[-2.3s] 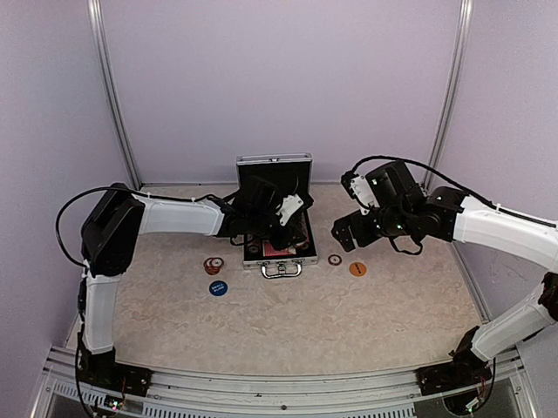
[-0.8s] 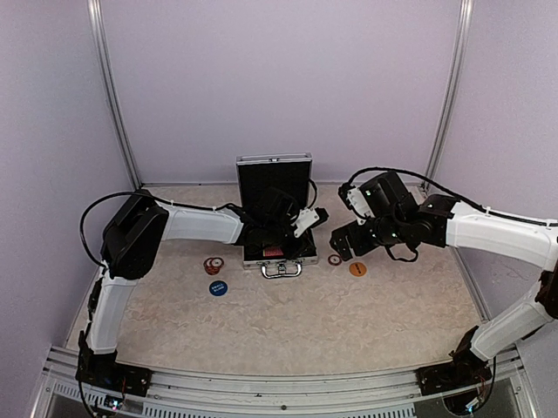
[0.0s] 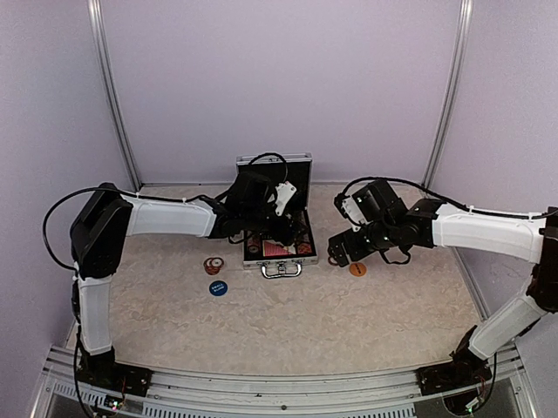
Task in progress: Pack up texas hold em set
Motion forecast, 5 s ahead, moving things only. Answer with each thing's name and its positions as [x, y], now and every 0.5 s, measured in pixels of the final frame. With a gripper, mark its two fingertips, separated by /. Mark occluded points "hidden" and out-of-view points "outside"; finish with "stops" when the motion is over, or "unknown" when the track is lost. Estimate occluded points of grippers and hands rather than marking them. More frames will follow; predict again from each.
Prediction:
red poker chip: [335, 259] hidden hidden hidden hidden hidden hidden hidden [301, 298] [301, 299] hidden
robot's left gripper: [288, 213]/[308, 231] [293, 231]/[313, 249] [289, 239]/[309, 255] [269, 232]/[296, 243] [260, 226]/[289, 235] [256, 235]/[285, 242] [256, 236]/[285, 242] [257, 246]/[286, 251] [266, 258]/[293, 261] [244, 276]/[272, 276] [220, 273]/[248, 269]
robot's right gripper: [330, 251]/[361, 236] [327, 257]/[356, 245] [324, 261]/[348, 251] [326, 261]/[344, 254] [330, 259]/[343, 255] [327, 263]/[343, 257] [328, 264]/[338, 259] [326, 278]/[336, 271] [316, 281]/[328, 272] [292, 295]/[309, 276] [291, 311]/[308, 290]

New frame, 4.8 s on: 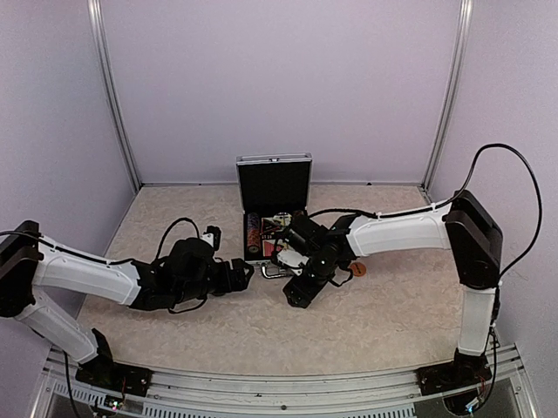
red poker chip: hidden [216, 262] [216, 262] [216, 262] hidden hidden hidden hidden hidden hidden [229, 269]
robot's left gripper: [225, 273]/[253, 269] [214, 278]/[242, 273] [213, 278]/[240, 273] [216, 279]/[243, 274] [237, 288]/[262, 283] [266, 289]/[283, 284] [279, 289]/[289, 283] [289, 286]/[292, 283] [301, 278]/[301, 278] [310, 239]/[310, 240] [303, 247]/[303, 247]
robot's right gripper: [290, 304]/[308, 285] [292, 310]/[307, 292] [294, 307]/[305, 295] [297, 305]/[306, 294] [292, 287]/[302, 275] [286, 293]/[295, 279] [287, 294]/[295, 280] [287, 293]/[295, 280] [286, 295]/[306, 263] [317, 259]/[347, 236] [328, 252]/[361, 234]

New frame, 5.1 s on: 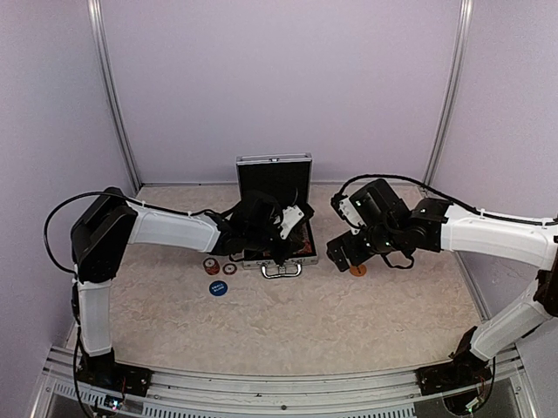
robot's left gripper: [302, 246]/[303, 246] [308, 252]/[308, 252] [307, 250]/[308, 251] [306, 246]/[308, 249] [297, 241]/[306, 252] [262, 209]/[288, 224] [205, 229]/[241, 235] [187, 252]/[220, 256] [194, 262]/[223, 266] [199, 264]/[222, 267] [202, 264]/[222, 267]
robot's right gripper: [329, 253]/[361, 235] [330, 257]/[362, 240] [330, 258]/[362, 240] [329, 259]/[361, 241] [328, 262]/[359, 244] [325, 265]/[356, 247] [320, 268]/[349, 250] [318, 271]/[347, 252] [318, 272]/[347, 253] [319, 273]/[348, 255] [321, 277]/[350, 258]

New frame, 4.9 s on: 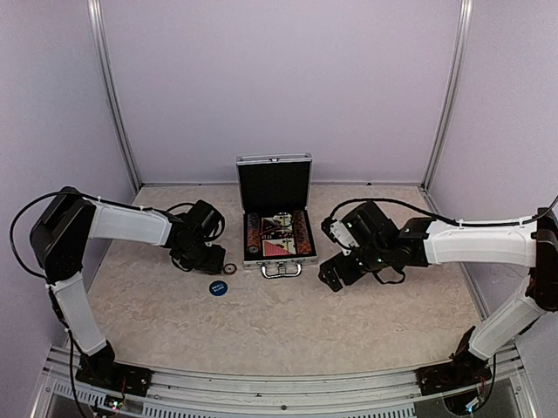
robot's left gripper: [201, 264]/[222, 267] [203, 266]/[221, 269] [207, 267]/[219, 269] [207, 267]/[219, 269] [210, 260]/[223, 262] [219, 248]/[232, 250] [233, 250]/[246, 252] [253, 266]/[265, 271] [270, 282]/[283, 289] [277, 285]/[290, 293] [282, 287]/[295, 295]
robot's right gripper: [321, 276]/[350, 258] [321, 278]/[350, 259] [322, 280]/[351, 261] [322, 280]/[351, 261] [323, 281]/[352, 263] [321, 280]/[349, 262] [305, 282]/[331, 266] [296, 266]/[316, 262] [293, 267]/[308, 272] [293, 273]/[304, 281] [287, 279]/[297, 289]

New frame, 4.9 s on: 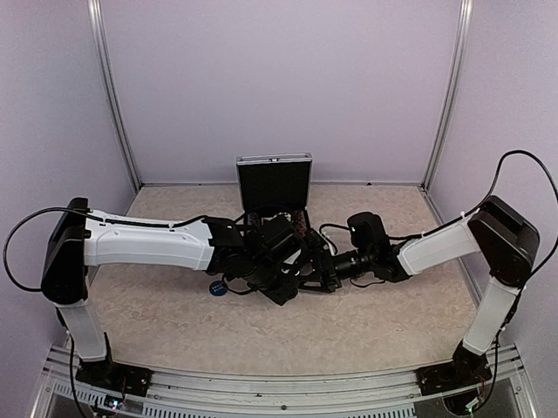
stack of red poker chips: hidden hidden hidden hidden hidden hidden [277, 305] [275, 296] [263, 254] [258, 250] [255, 250]
robot's left gripper: [282, 286]/[294, 294] [282, 290]/[294, 298] [278, 294]/[290, 303] [276, 295]/[287, 304] [277, 295]/[289, 304] [277, 294]/[289, 304] [277, 273]/[309, 294] [224, 240]/[259, 247] [196, 242]/[230, 242] [192, 249]/[226, 247] [192, 250]/[226, 248]
robot's right gripper: [288, 277]/[298, 286] [281, 283]/[291, 293] [275, 287]/[284, 296] [271, 289]/[278, 297] [272, 292]/[275, 296] [272, 292]/[275, 296] [270, 296]/[273, 299] [272, 293]/[275, 296] [258, 247]/[262, 245] [255, 253]/[258, 249] [249, 245]/[251, 240]

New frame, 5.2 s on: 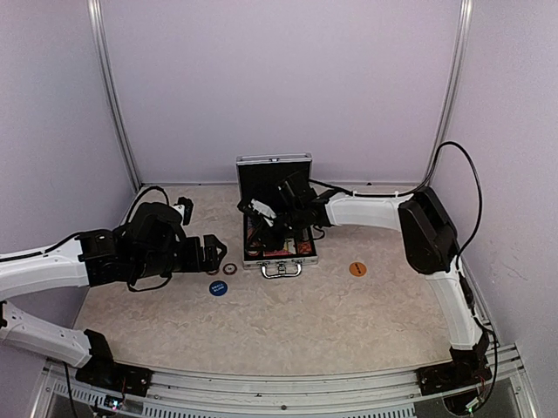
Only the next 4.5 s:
robot's left gripper: [191, 252]/[225, 249] [191, 254]/[225, 251] [192, 254]/[226, 251] [196, 257]/[229, 254] [198, 256]/[231, 253] [197, 260]/[231, 257] [198, 263]/[232, 260] [197, 281]/[232, 282] [195, 280]/[229, 280] [201, 273]/[229, 273]
robot's right gripper: [248, 247]/[251, 242] [249, 250]/[252, 245] [250, 249]/[253, 243] [247, 253]/[252, 241] [256, 258]/[264, 241] [255, 254]/[265, 238] [253, 241]/[265, 225] [269, 245]/[290, 224] [290, 264]/[312, 244] [290, 261]/[313, 241]

